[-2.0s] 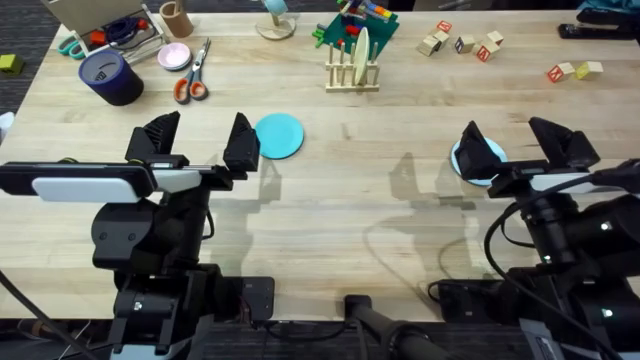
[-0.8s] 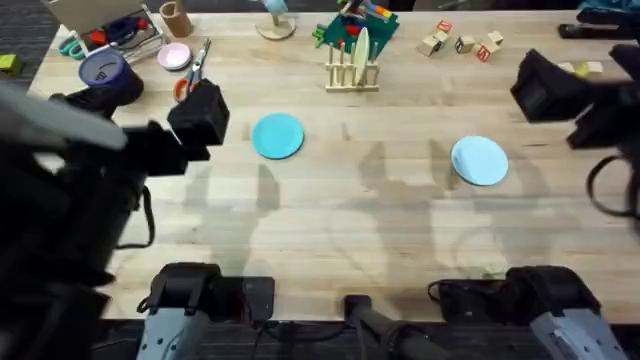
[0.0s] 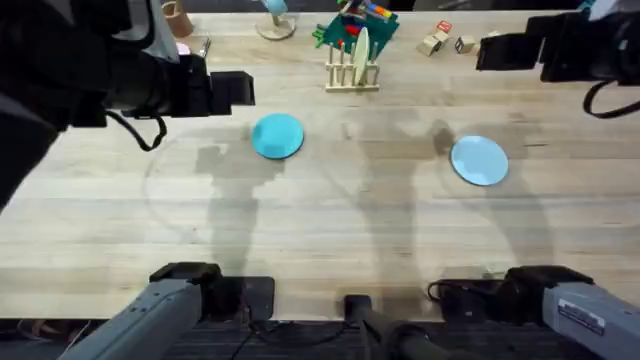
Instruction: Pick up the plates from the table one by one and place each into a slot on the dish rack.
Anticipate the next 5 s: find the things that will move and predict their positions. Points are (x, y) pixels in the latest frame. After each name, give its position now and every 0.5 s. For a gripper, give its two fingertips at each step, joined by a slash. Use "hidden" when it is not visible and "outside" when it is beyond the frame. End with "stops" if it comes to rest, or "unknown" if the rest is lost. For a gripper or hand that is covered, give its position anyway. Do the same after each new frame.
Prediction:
robot's left gripper: (179, 98)/(236, 94) (223, 98)/(223, 98) (244, 110)/(244, 110) (257, 121)/(258, 121) (264, 131)/(264, 131) (266, 130)/(267, 130) stops
robot's right gripper: (488, 58)/(550, 56) (488, 59)/(549, 57) (488, 59)/(549, 57) (488, 59)/(549, 57) (488, 59)/(549, 57) (488, 59)/(549, 57) (431, 70)/(475, 77) (348, 82)/(387, 87) (300, 100)/(337, 107) (279, 115)/(309, 124) (292, 122)/(293, 122)

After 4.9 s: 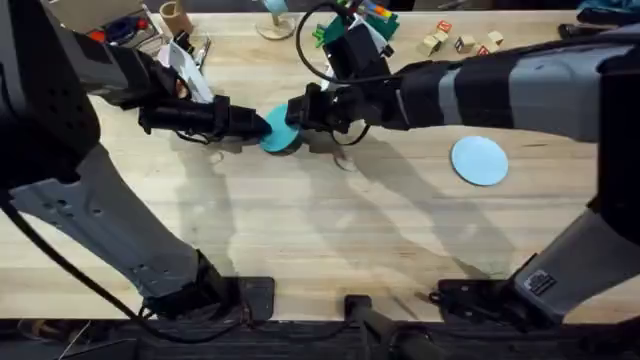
teal plate: (280, 128) (280, 128) (306, 121) (346, 92) (363, 58) (374, 23) (376, 5) (367, 10) (358, 20) (348, 37) (342, 46)
robot's left gripper: (268, 127)/(268, 127) (268, 127)/(268, 127) (254, 117)/(254, 117) (252, 93)/(252, 93) (222, 86)/(267, 98) (215, 85)/(271, 98) stops
robot's right gripper: (292, 122)/(293, 122) (292, 122)/(293, 122) (313, 114)/(313, 114) (356, 81)/(357, 81) (392, 33)/(392, 33) outside outside outside (366, 2)/(366, 2) (356, 16)/(356, 16) (349, 28)/(349, 28)

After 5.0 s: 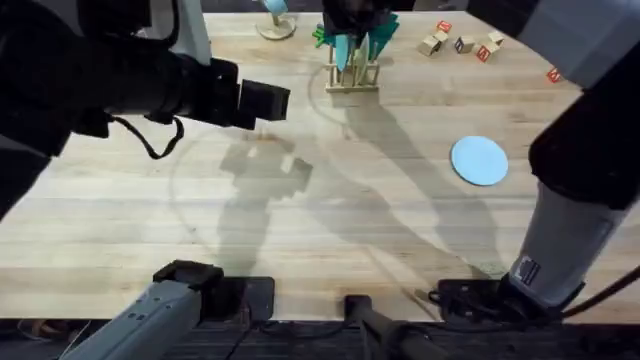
teal plate: (342, 46) (340, 49) (339, 58) (339, 58) (338, 59) (339, 57) (339, 57) (339, 57) (339, 57) (339, 57) hidden
robot's left gripper: (215, 88)/(271, 99) (211, 88)/(268, 98) (211, 88)/(268, 98) (211, 88)/(268, 98) (211, 88)/(268, 98) (211, 88)/(268, 98) (211, 88)/(268, 98) (211, 88)/(268, 98) (218, 90)/(274, 100) (228, 96)/(282, 105) (273, 97)/(274, 97)
robot's right gripper: (349, 28)/(349, 28) (347, 30)/(348, 30) (346, 38)/(346, 38) (344, 39)/(348, 39) (341, 39)/(351, 38) outside (423, 34)/(498, 20) (482, 62)/(564, 55) (518, 110)/(601, 115) (555, 150)/(638, 168) (562, 161)/outside

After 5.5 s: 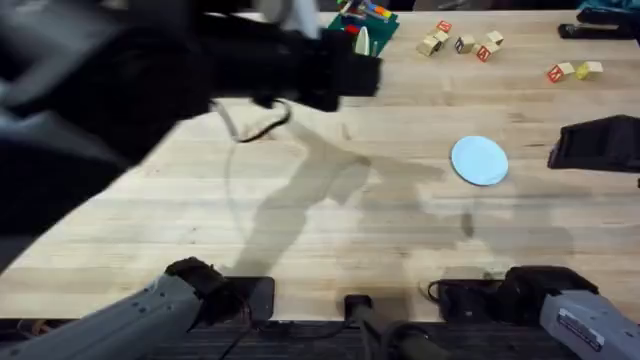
robot's left gripper: (373, 76)/(373, 76) (453, 107)/(453, 107) (489, 135)/(489, 135) (497, 140)/(497, 140) (490, 151)/(490, 151) (480, 156)/(480, 156) (470, 160)/(470, 160) stops

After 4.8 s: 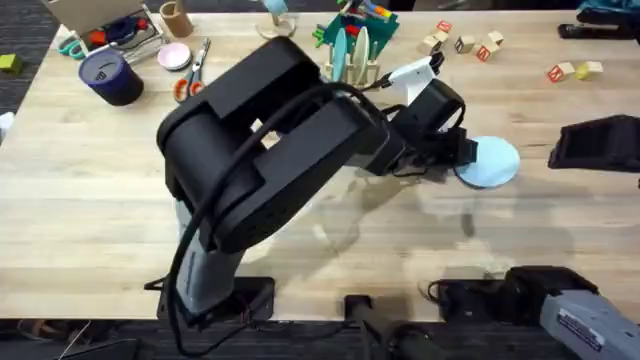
robot's right gripper: (562, 162)/outside (587, 148)/outside (582, 128)/outside (570, 125)/(637, 162) (540, 144)/(580, 181) (520, 146)/(555, 179) (497, 148)/(522, 177) (494, 135)/(515, 161) (478, 131)/(497, 155) (486, 140)/(493, 148) (491, 143)/(491, 143)

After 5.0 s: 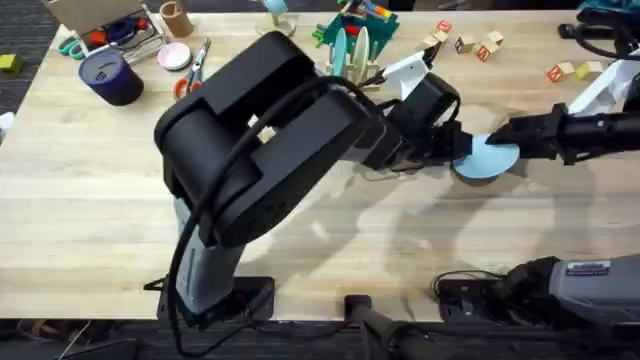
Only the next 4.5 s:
light blue plate: (485, 156) (488, 159) (522, 124) (512, 113) (471, 107) (425, 96) (392, 61) (389, 28) (395, 17) (393, 15)
robot's left gripper: (464, 152)/(464, 152) (464, 153)/(464, 153) (452, 135)/(452, 135) (418, 102)/(418, 102) (332, 69)/(332, 69) (245, 61)/(250, 62) (204, 63)/(273, 80) stops
robot's right gripper: (491, 143)/(491, 143) (493, 146)/(493, 146) (536, 102)/(536, 102) (522, 87)/(522, 87) (473, 91)/(473, 91) (428, 71)/(428, 71) (391, 32)/(391, 32) outside outside outside

